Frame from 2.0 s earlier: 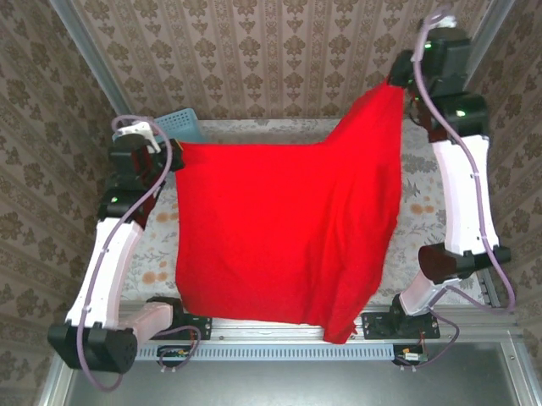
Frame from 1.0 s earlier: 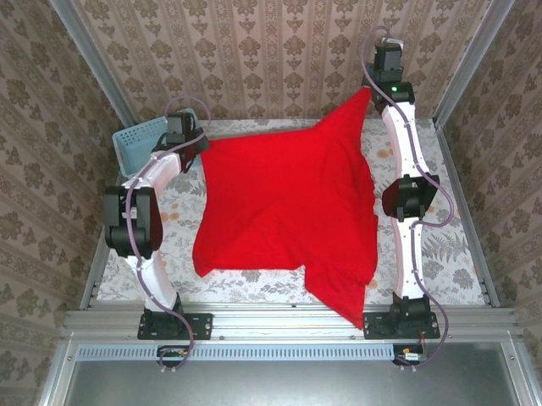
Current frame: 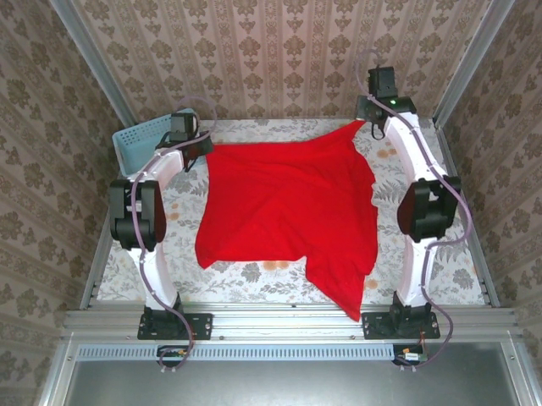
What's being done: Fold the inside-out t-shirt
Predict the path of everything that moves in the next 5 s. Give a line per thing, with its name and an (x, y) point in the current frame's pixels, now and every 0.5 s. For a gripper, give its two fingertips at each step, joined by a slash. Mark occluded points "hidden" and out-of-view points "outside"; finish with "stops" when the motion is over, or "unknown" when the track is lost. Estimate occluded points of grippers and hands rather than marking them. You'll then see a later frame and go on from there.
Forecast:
red t-shirt: (292, 209) (293, 212) (293, 216) stops
robot's left gripper: (204, 143)/(205, 143) (202, 141)/(202, 141) (205, 149)/(205, 149) (203, 166)/(203, 166) (198, 191)/(205, 187) (214, 154)/(225, 150) (222, 170)/(231, 166) (215, 172)/(222, 168) (212, 173)/(219, 170) (211, 173)/(223, 168) (215, 174)/(225, 169)
robot's right gripper: (370, 108)/(370, 109) (385, 111)/(386, 111) (392, 121)/(393, 121) (383, 176)/(384, 176) (375, 212)/(386, 219) (360, 153)/(373, 160) (361, 158)/(365, 160) (377, 161)/(377, 161) (386, 153)/(387, 154) (382, 154)/(390, 159) (348, 164)/(356, 169)

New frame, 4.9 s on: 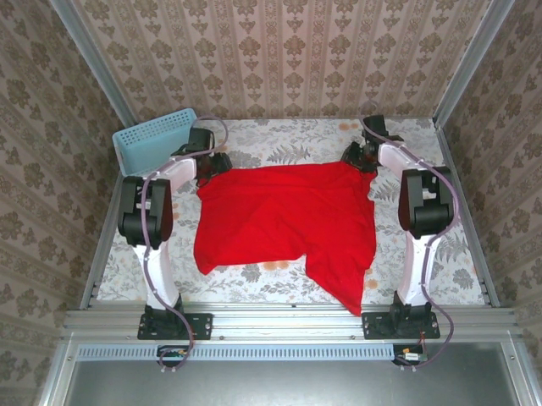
red t-shirt: (292, 220) (296, 217) (302, 207) (302, 207) (302, 207) (302, 207) (302, 207) (303, 206) (303, 205) (302, 203) (301, 200)
robot's left gripper: (216, 170)/(227, 165) (214, 176)/(225, 171) (224, 161)/(235, 156) (202, 185)/(218, 179) (197, 247)/(208, 242) (211, 249)/(220, 245) (213, 241)/(214, 241) (211, 232)/(211, 232) (211, 229)/(211, 229) (208, 229)/(209, 228) (200, 225)/(200, 225)
robot's right gripper: (346, 160)/(355, 165) (371, 163)/(377, 168) (383, 149)/(389, 154) (372, 164)/(383, 171) (363, 224)/(376, 229) (355, 242)/(368, 247) (355, 260)/(369, 264) (352, 276)/(364, 279) (352, 292)/(366, 298) (359, 288)/(360, 288) (394, 250)/(395, 250)

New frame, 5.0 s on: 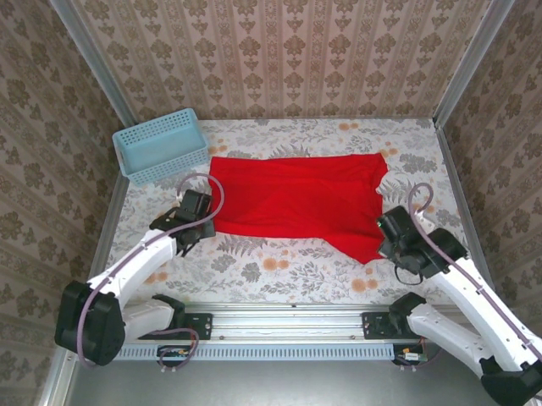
red t-shirt: (301, 200) (302, 203) (301, 206) (299, 197) (298, 189) stops
robot's left gripper: (200, 225)/(200, 225) (207, 235)/(207, 235) (206, 246)/(206, 246) (206, 204)/(207, 204) (208, 187)/(209, 187) (196, 191)/(207, 186) (205, 222)/(216, 218) (214, 215)/(222, 213) stops
robot's right gripper: (395, 249)/(396, 249) (401, 246)/(401, 246) (401, 245)/(402, 246) (388, 176)/(389, 176) (370, 154)/(371, 155) (365, 159)/(381, 163) (367, 210)/(384, 218) stops

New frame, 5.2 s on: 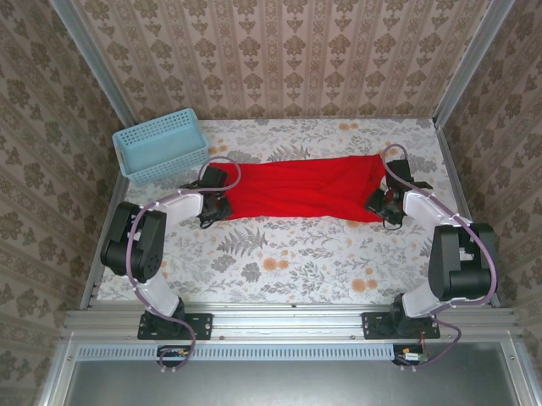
red t-shirt: (297, 189) (297, 189) (298, 190) (297, 193) (292, 198) (287, 202) stops
robot's left gripper: (218, 215)/(220, 214) (219, 213)/(219, 213) (214, 209)/(214, 209) (205, 224)/(205, 223) (198, 226)/(199, 226) (185, 234)/(193, 231) (200, 224)/(209, 220) (197, 224)/(208, 220) (212, 204)/(228, 199) (208, 212)/(224, 205) (208, 212)/(224, 205)
robot's right gripper: (370, 207)/(384, 215) (375, 213)/(379, 216) (385, 212)/(385, 212) (392, 205)/(393, 206) (388, 207)/(389, 208) (375, 214)/(387, 221) (370, 219)/(382, 227) (376, 210)/(393, 219) (354, 184)/(380, 195) (345, 190)/(369, 199) (341, 195)/(357, 199)

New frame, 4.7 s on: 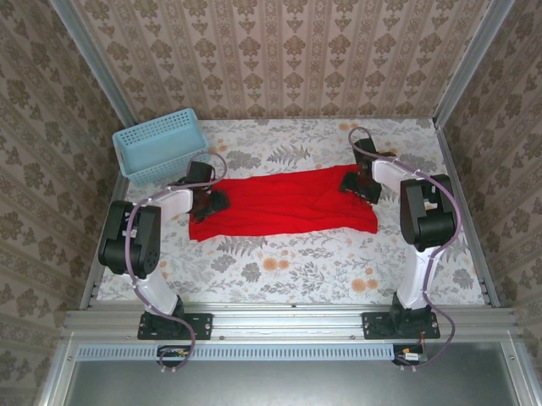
red t-shirt: (285, 202) (291, 207) (301, 211) (309, 211) (290, 214) (274, 216) (270, 217) (269, 217) (267, 218) (265, 218) (269, 221)
robot's left gripper: (208, 212)/(224, 205) (207, 213)/(223, 206) (219, 223)/(237, 218) (213, 224)/(229, 220) (220, 227)/(229, 224) (221, 227)/(227, 225) (222, 226)/(226, 225) (209, 235)/(219, 230) (247, 201)/(268, 202) (242, 216)/(243, 216) (216, 248)/(217, 248)
robot's right gripper: (345, 192)/(366, 199) (344, 196)/(352, 199) (376, 195)/(377, 195) (385, 182)/(387, 182) (307, 175)/(308, 175) (266, 191)/(267, 191) (250, 196)/(251, 196) (239, 191)/(255, 189) (308, 204)/(324, 205) (301, 198)/(315, 199) (299, 209)/(309, 209)

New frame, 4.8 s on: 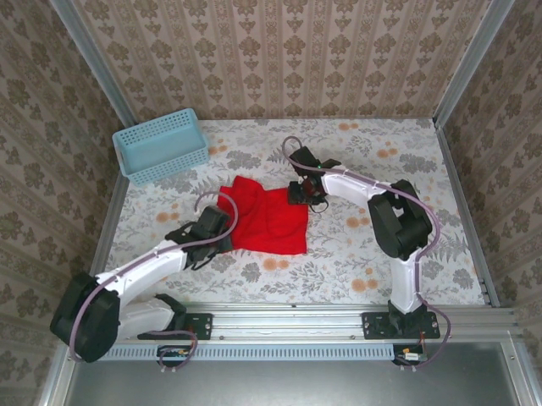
red t-shirt: (263, 218) (278, 226) (292, 233) (295, 234) (295, 234) (291, 230) (288, 227) stops
robot's left gripper: (222, 239)/(223, 239) (223, 236)/(224, 236) (248, 210)/(256, 210) (254, 203)/(270, 207) (257, 207)/(264, 208) (249, 201)/(250, 201) (241, 197)/(241, 197) (220, 199)/(230, 197) (223, 206)/(235, 204) (233, 208)/(240, 205) (232, 200)/(232, 200)
robot's right gripper: (293, 200)/(305, 200) (318, 227)/(322, 228) (335, 245)/(345, 248) (315, 197)/(328, 199) (303, 197)/(314, 198) (304, 188)/(304, 188) (295, 174)/(296, 174) (296, 178)/(307, 178) (284, 183)/(294, 182) (283, 179)/(288, 178) (282, 167)/(283, 167)

